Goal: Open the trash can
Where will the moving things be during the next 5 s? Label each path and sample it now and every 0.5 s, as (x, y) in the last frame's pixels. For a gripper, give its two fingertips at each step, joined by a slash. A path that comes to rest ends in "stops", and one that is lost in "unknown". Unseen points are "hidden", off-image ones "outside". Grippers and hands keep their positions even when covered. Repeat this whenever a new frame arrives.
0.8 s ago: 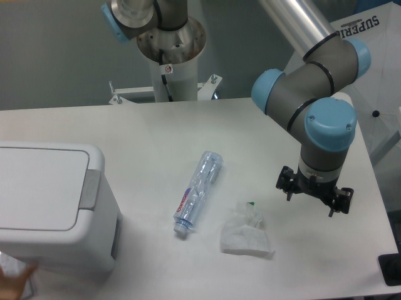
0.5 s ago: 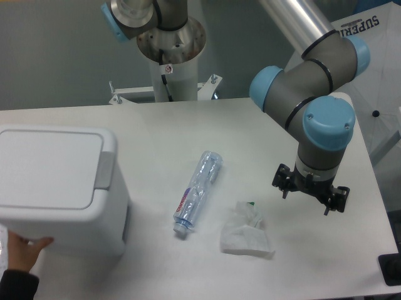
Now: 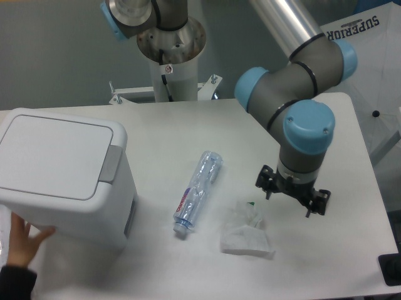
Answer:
gripper: (308, 216)/(271, 199) (290, 203)/(253, 187) (271, 193)/(232, 178) (240, 187)/(200, 170) (221, 183)/(180, 166) (205, 182)/(161, 167) (183, 185)/(139, 173) (164, 183)/(118, 171) (161, 181)/(117, 170) (161, 179)/(116, 167) (181, 185)/(131, 173)

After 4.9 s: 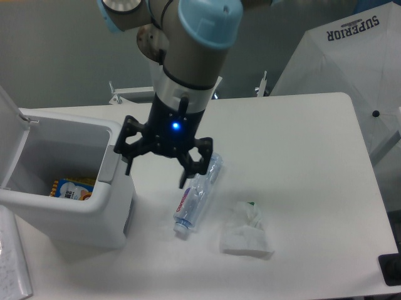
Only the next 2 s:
gripper: (177, 182)/(128, 170) (229, 195)/(179, 185) (280, 189)/(235, 180) (298, 199)/(258, 184) (299, 200)/(261, 183)

